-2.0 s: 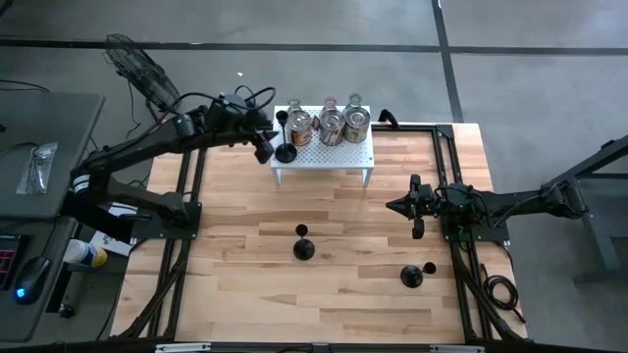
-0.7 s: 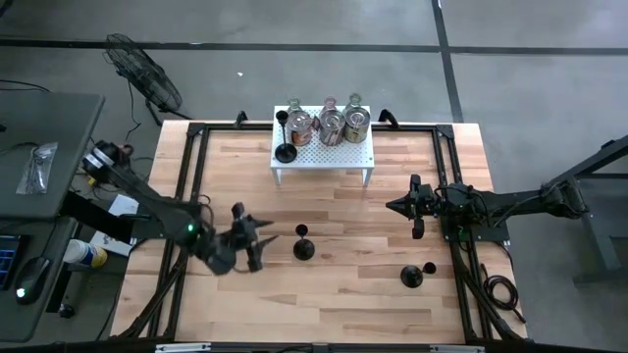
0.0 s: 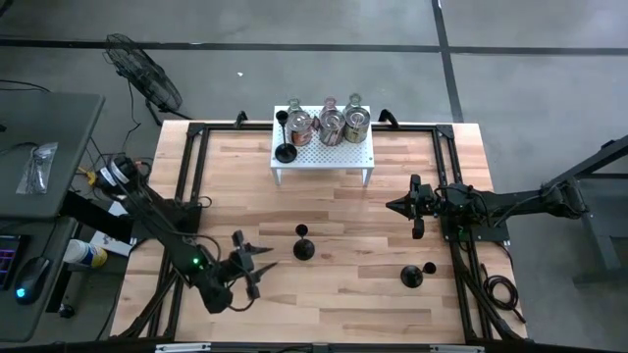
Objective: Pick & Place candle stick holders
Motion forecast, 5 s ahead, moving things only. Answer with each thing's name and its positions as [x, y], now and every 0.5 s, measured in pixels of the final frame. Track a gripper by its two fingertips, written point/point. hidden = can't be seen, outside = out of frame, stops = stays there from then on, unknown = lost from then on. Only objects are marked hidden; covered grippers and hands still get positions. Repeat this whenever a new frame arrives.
black candlestick holder: [303, 243] [303, 243] [303, 243] [303, 243] [304, 243] [304, 242] [316, 213] [332, 177] [327, 145] [319, 135] [319, 136]
robot's left gripper: [273, 249]/[277, 261] [275, 240]/[280, 252] [291, 234]/[297, 245] [303, 227]/[309, 238] [306, 228]/[311, 237] [307, 234]/[307, 235] [322, 216]/[322, 216] [338, 166]/[338, 167] [333, 134]/[333, 134] [323, 123]/[323, 123] [322, 120]/[322, 120]

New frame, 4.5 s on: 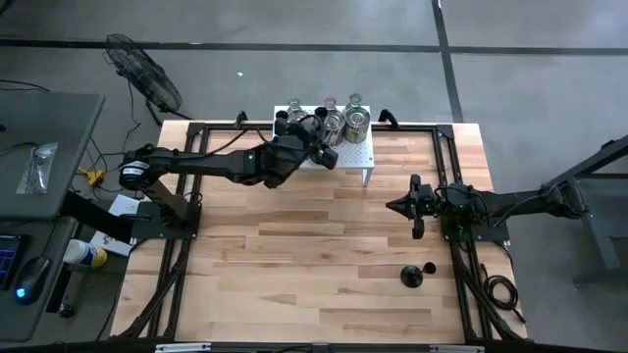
robot's left gripper: [323, 123]/[323, 123] [322, 120]/[322, 120] [322, 124]/[323, 124] [317, 127]/[317, 128] [317, 127]/[318, 127] [316, 124]/[316, 124] [318, 125]/[319, 125] [320, 124]/[325, 126] [321, 124]/[327, 128] [305, 119]/[323, 128] [324, 143]/[338, 158]

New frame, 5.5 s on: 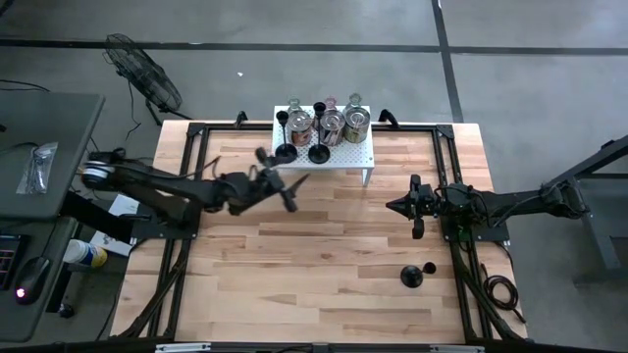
robot's left gripper: [299, 155]/[309, 172] [273, 167]/[277, 185] [256, 170]/[260, 187] [253, 175]/[256, 192] [250, 181]/[252, 198] [249, 186]/[250, 203] stops
robot's right gripper: [385, 205]/[385, 205] [385, 206]/[385, 205] [385, 205]/[385, 205] [385, 205]/[385, 205] [385, 205]/[385, 205] [385, 205]/[385, 205] [385, 205]/[385, 205] [385, 205]/[385, 205] [385, 205]/[385, 205] [387, 218]/[387, 218] [406, 211]/[406, 211]

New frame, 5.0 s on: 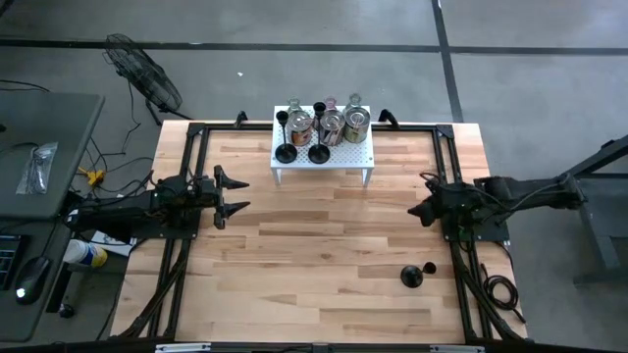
robot's right gripper: [406, 211]/[406, 211] [423, 234]/[423, 234] [439, 243]/[442, 241] [454, 260]/[457, 257] [461, 279]/[463, 275] [435, 285]/[442, 270] [434, 289]/[440, 273] [438, 295]/[442, 279] [432, 289]/[436, 271] [425, 284]/[429, 266] [421, 282]/[424, 264]

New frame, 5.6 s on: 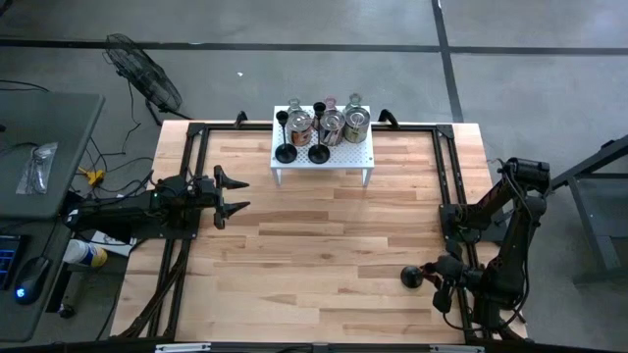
black candlestick holder: [417, 275] [415, 266] [403, 246] [383, 211] [364, 174] [355, 154] [352, 144] stops
robot's right gripper: [422, 275]/[423, 270] [421, 271]/[421, 270] [408, 243]/[408, 243] [382, 210]/[382, 210] [365, 171]/[365, 171] [351, 146]/[351, 146] [348, 141]/[348, 141] [348, 140]/[348, 140] [348, 139]/[348, 138] [347, 141]/[350, 137] [354, 154]/[362, 144]

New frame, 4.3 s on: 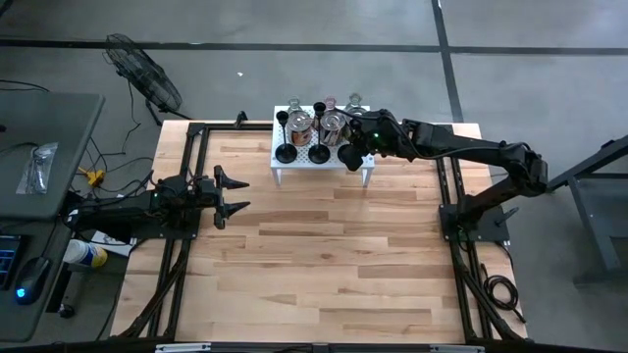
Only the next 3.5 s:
robot's right gripper: [348, 140]/[349, 138] [347, 144]/[354, 137] [360, 172]/[367, 162] [373, 216]/[371, 205] [379, 221]/[376, 210] [387, 231]/[382, 219] [391, 220]/[388, 209] [391, 210]/[390, 199]

